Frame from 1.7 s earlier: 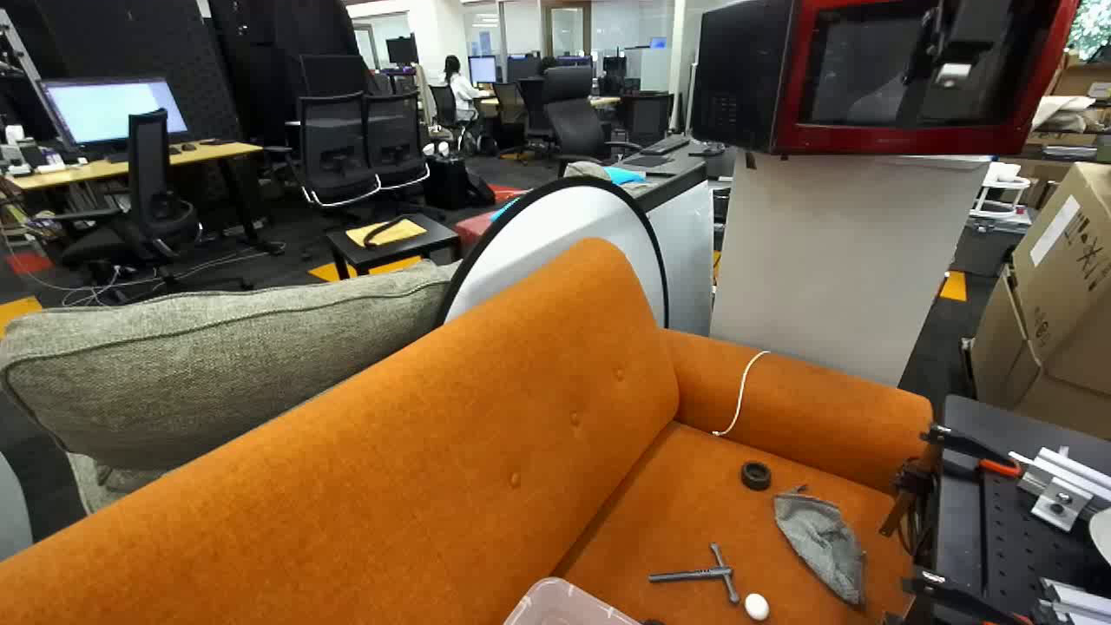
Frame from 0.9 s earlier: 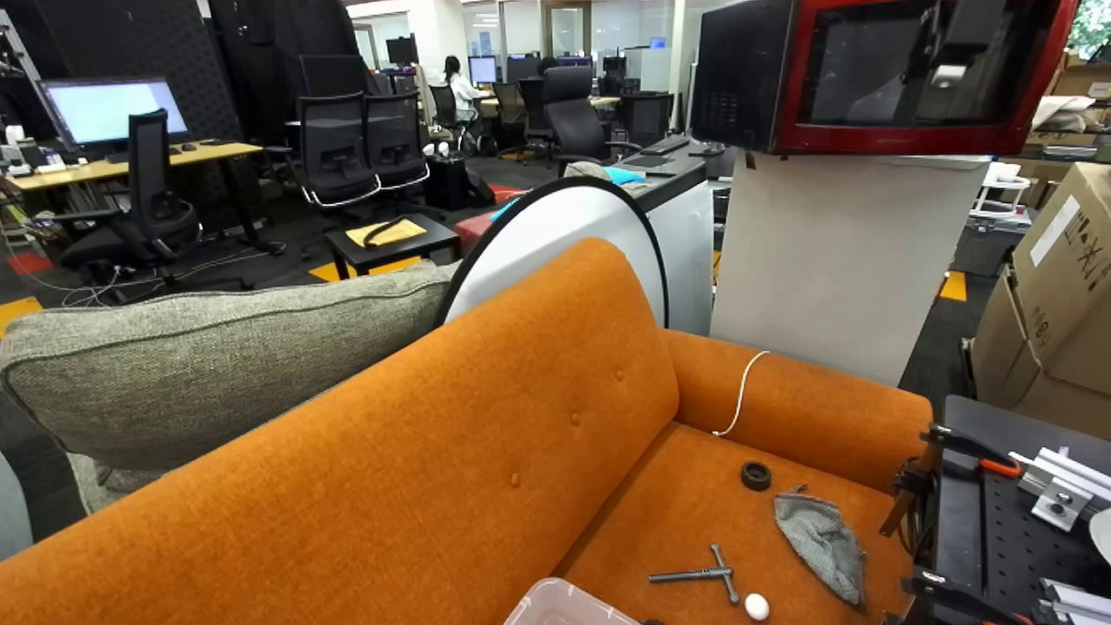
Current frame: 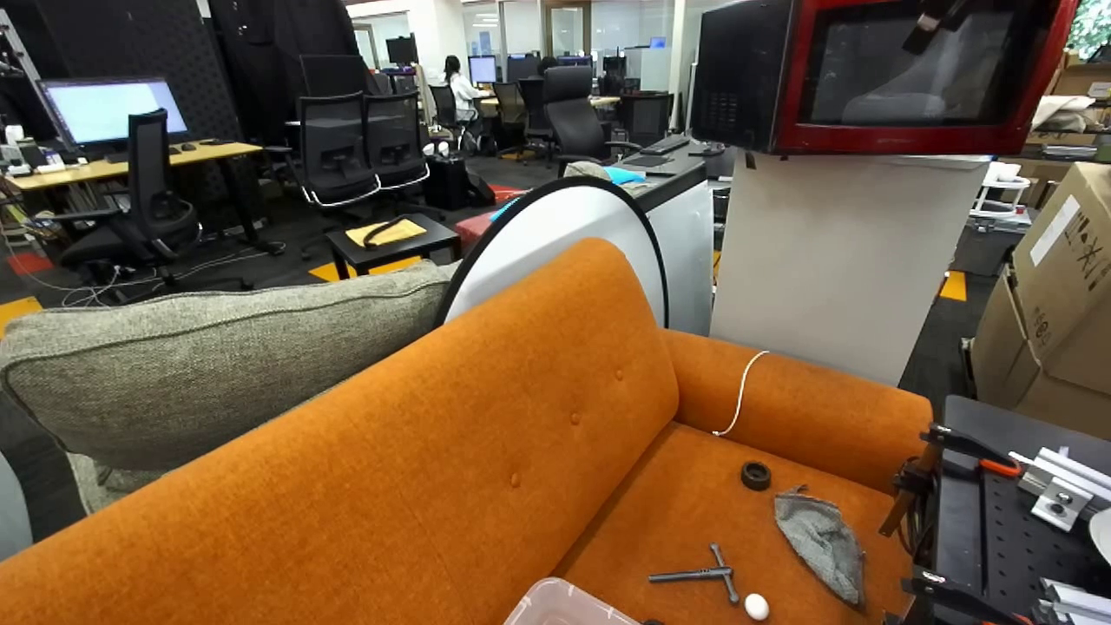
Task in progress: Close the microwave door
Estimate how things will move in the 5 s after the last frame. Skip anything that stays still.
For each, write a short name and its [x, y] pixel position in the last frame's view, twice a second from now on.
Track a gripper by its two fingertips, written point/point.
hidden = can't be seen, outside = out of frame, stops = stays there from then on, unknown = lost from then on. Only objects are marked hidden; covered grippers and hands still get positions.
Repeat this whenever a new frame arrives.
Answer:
robot gripper: [908, 50]/[920, 52] [909, 53]/[921, 55] [923, 34]/[934, 38] outside outside outside outside [923, 16]/[936, 18] [930, 20]/[943, 22] [971, 39]/[982, 42] [996, 60]/[1006, 63]

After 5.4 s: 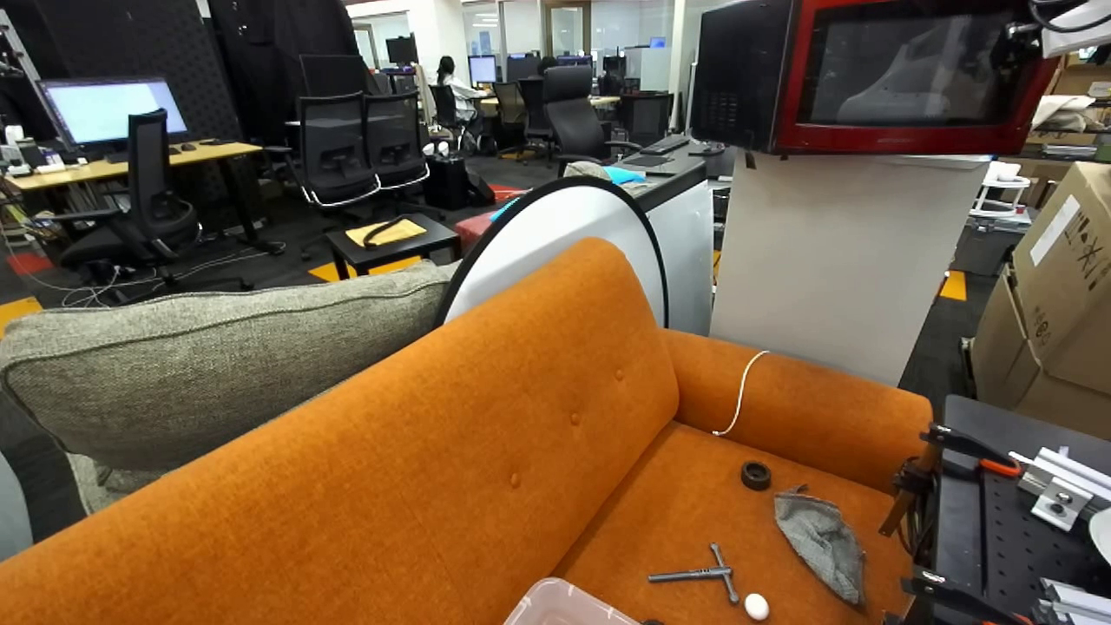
robot gripper: [995, 71]/[1005, 75] [982, 74]/[992, 77] [1000, 83]/[1010, 87] [1007, 81]/[1017, 85] [1003, 79]/[1013, 82] [998, 72]/[1008, 75] [993, 57]/[1003, 61] [998, 48]/[1008, 52] [999, 46]/[1009, 49] stops

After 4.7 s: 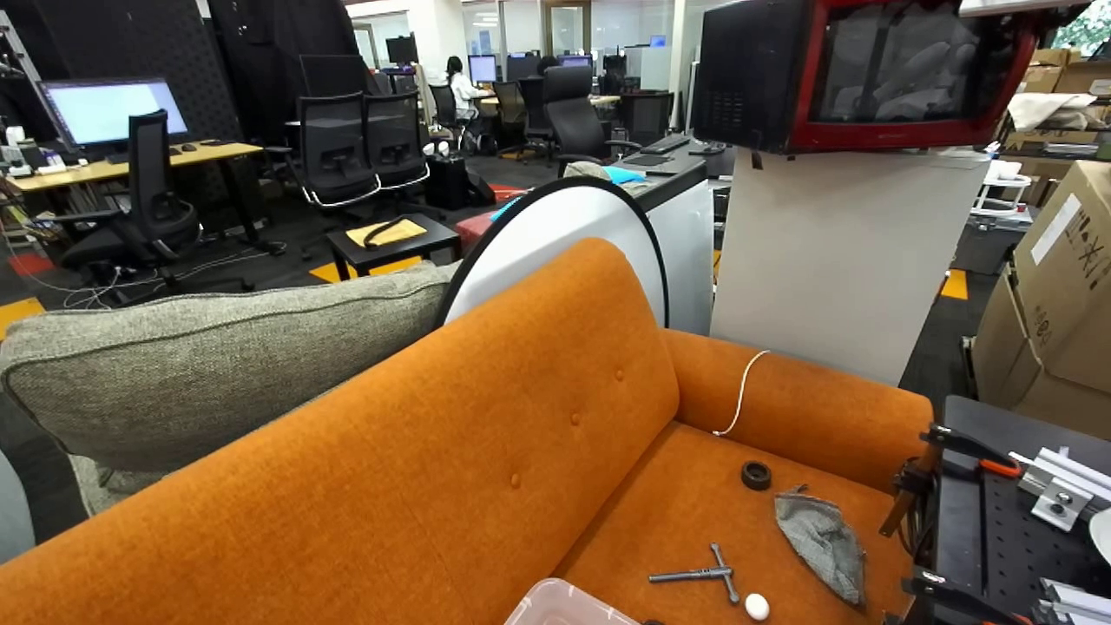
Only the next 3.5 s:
robot gripper: [1003, 40]/[1014, 43] [1001, 40]/[1012, 44] [970, 47]/[981, 50] [951, 50]/[961, 54] [944, 50]/[955, 54] [969, 36]/[980, 40] [989, 20]/[999, 24] [1006, 19]/[1016, 23]

